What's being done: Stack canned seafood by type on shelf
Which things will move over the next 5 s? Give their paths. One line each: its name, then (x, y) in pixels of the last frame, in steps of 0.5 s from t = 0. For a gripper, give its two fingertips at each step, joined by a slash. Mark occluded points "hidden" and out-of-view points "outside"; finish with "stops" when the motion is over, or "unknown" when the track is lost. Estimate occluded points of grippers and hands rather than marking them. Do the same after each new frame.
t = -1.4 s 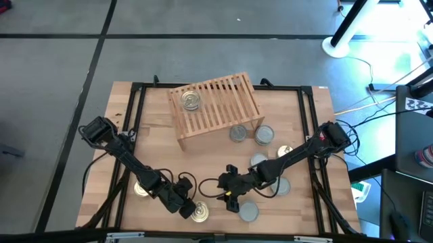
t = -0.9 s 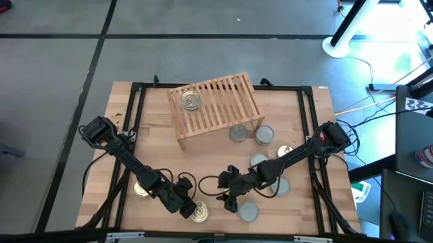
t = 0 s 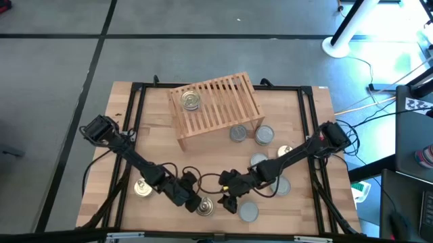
gold pull-tab can: (204, 206) (207, 201) (210, 196) (213, 192) (214, 189) stops
robot's left gripper: (198, 200)/(198, 200) (201, 196)/(201, 196) (203, 191)/(203, 191) (206, 185)/(206, 185) stops
robot's right gripper: (218, 202)/(220, 192) (219, 206)/(217, 194) (222, 205)/(218, 195) (226, 198)/(221, 189) (225, 195)/(221, 186) (225, 194)/(221, 186) (225, 195)/(221, 187) (225, 197)/(220, 187) (226, 197)/(219, 187) (221, 194)/(215, 185) (222, 196)/(215, 189)

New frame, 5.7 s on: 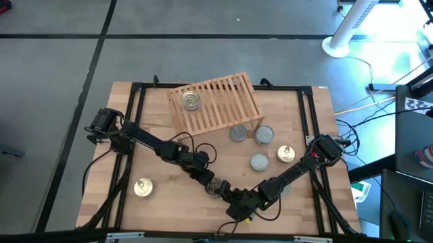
gold pull-tab can: (214, 186) (214, 186) (213, 186) (213, 186) (213, 186) (213, 185) (208, 182) (200, 167) (192, 133) (190, 103) (191, 95)
robot's left gripper: (207, 182)/(207, 182) (207, 182)/(207, 182) (206, 182)/(206, 182) (207, 182)/(207, 182) (207, 182)/(207, 182) (204, 185)/(206, 188) (199, 178)/(200, 180) (195, 159)/(195, 161) (179, 134)/(179, 135) (178, 116)/(178, 116) (185, 107)/(185, 107)
robot's right gripper: (223, 198)/(215, 191) (223, 198)/(215, 191) (222, 195)/(214, 188) (220, 191)/(213, 183) (219, 190)/(214, 185) (219, 190)/(214, 185) (213, 188)/(208, 183) (205, 177)/(202, 170) (195, 139)/(192, 133) (192, 107)/(190, 100) (192, 102)/(190, 95)

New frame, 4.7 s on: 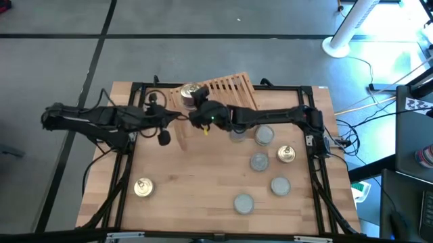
robot's left gripper: (182, 114)/(182, 114) (186, 104)/(186, 104) (187, 104)/(187, 104) (186, 104)/(186, 104) (185, 104)/(185, 104) (186, 105)/(186, 105) (190, 110)/(190, 110) (193, 107)/(193, 107) (191, 104)/(191, 104) (187, 104)/(187, 105) (187, 121)/(187, 121)
robot's right gripper: (193, 100)/(191, 93) (192, 103)/(190, 96) (191, 107)/(189, 99) (190, 108)/(188, 100) (190, 108)/(187, 100) (190, 107)/(187, 98) (190, 108)/(186, 97) (188, 110)/(184, 99) (188, 110)/(184, 98) (192, 106)/(189, 95) (213, 124)/(210, 112)

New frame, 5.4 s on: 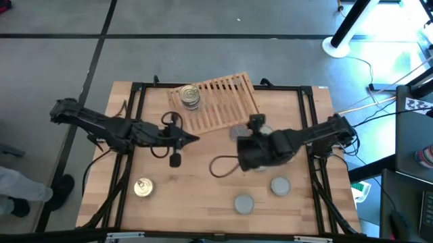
robot's left gripper: (200, 139)/(200, 139) (220, 160)/(219, 161) (226, 185)/(224, 190) (233, 197)/(231, 200) (235, 199)/(233, 202) (238, 200)/(233, 205) (236, 203)/(232, 206) (237, 203)/(233, 206) (236, 204)/(231, 207) (233, 203)/(229, 207) (233, 201)/(229, 205)
robot's right gripper: (246, 139)/(247, 125) (257, 159)/(261, 145) (250, 195)/(252, 181) (256, 207)/(260, 194) (258, 206)/(264, 195) (250, 204)/(259, 197) (248, 200)/(258, 195) (245, 203)/(254, 197) (246, 203)/(255, 196) (245, 204)/(255, 198) (245, 206)/(255, 200)

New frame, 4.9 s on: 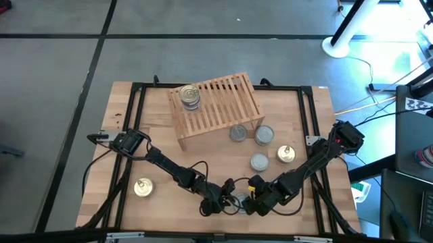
plain silver can: (242, 203) (242, 203) (242, 201) (240, 196) (237, 191) (235, 185) (234, 184) (234, 184) (234, 184) (234, 184) (230, 164)
robot's right gripper: (245, 206)/(255, 199) (246, 207)/(256, 201) (245, 206)/(255, 201) (241, 207)/(251, 201) (241, 207)/(250, 200) (243, 202)/(248, 190) (244, 190)/(242, 176) (239, 190)/(234, 176) (238, 190)/(233, 177) (236, 191)/(232, 180) (236, 188)/(234, 182)

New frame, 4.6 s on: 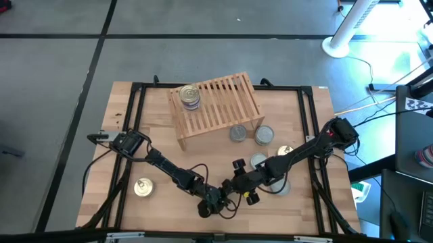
plain silver can: (233, 184) (229, 161) (224, 137) (220, 113) (224, 99) (227, 88) stops
robot's left gripper: (230, 203)/(228, 205) (229, 198)/(227, 199) (217, 175)/(216, 177) (211, 135)/(211, 138) (211, 113)/(211, 117) (211, 113)/(211, 116) (211, 113)/(211, 116) (210, 115)/(210, 118) (207, 122)/(207, 125) (201, 139)/(201, 142) (187, 160)/(187, 163)
robot's right gripper: (235, 190)/(232, 181) (236, 188)/(235, 181) (230, 165)/(230, 158) (224, 115)/(227, 110) (229, 90)/(233, 89) (230, 87)/(233, 87) (230, 87)/(234, 87) (231, 91)/(239, 89) (234, 88)/(244, 84) (246, 85)/(257, 80) (248, 98)/(256, 89)

